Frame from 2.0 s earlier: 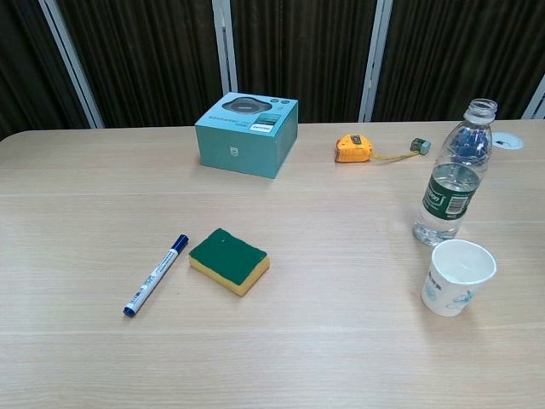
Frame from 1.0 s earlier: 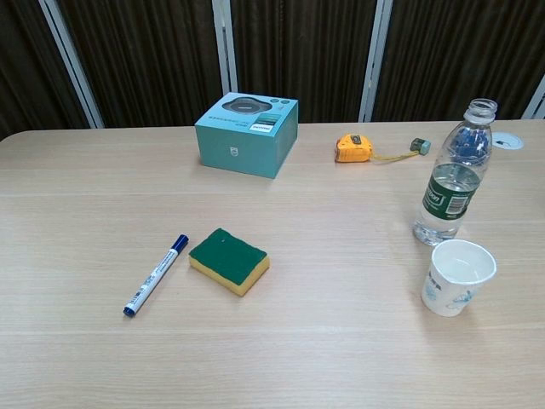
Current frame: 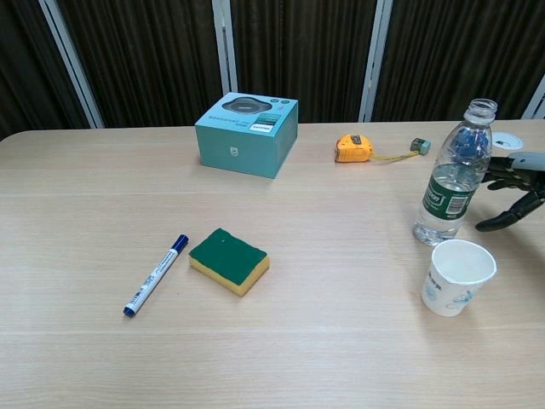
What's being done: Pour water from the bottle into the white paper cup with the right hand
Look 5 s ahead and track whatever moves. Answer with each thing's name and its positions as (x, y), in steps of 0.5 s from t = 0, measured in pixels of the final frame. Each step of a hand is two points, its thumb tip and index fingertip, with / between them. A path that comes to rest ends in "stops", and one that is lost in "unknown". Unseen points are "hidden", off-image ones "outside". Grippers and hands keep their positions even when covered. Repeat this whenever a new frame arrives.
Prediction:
clear plastic water bottle with green label: (454, 177) (453, 176) (463, 163) (489, 134) hidden (543, 186) (543, 200) (543, 206) (543, 202) stops
right robot hand: (476, 227)/(457, 162) (442, 213)/(432, 159) (434, 193)/(435, 148) (456, 163)/(466, 120) outside outside (543, 241)/(527, 184) (543, 240)/(531, 182) (543, 236)/(536, 180) stops

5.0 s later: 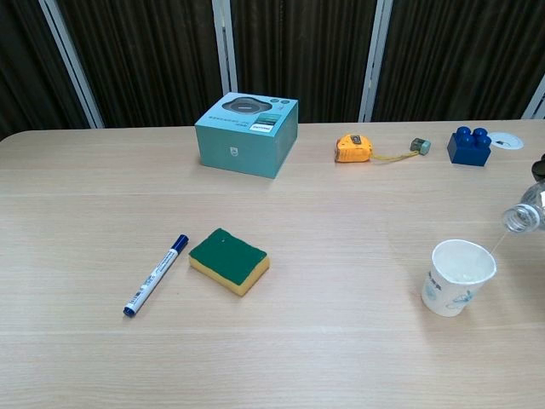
clear plastic water bottle with green label: (543, 199) (543, 198) (543, 197) (543, 198) (542, 190) (515, 158) (454, 162) (427, 175) (435, 176) (445, 180) (445, 180)
right robot hand: (543, 233)/(536, 177) (543, 232)/(534, 176) (543, 231)/(533, 175) (543, 232)/(531, 176) (537, 225)/(520, 170) (491, 192)/(491, 147) (427, 190)/(430, 152) (401, 199)/(406, 160) (410, 200)/(411, 162) (438, 213)/(423, 163) (492, 211)/(467, 143)

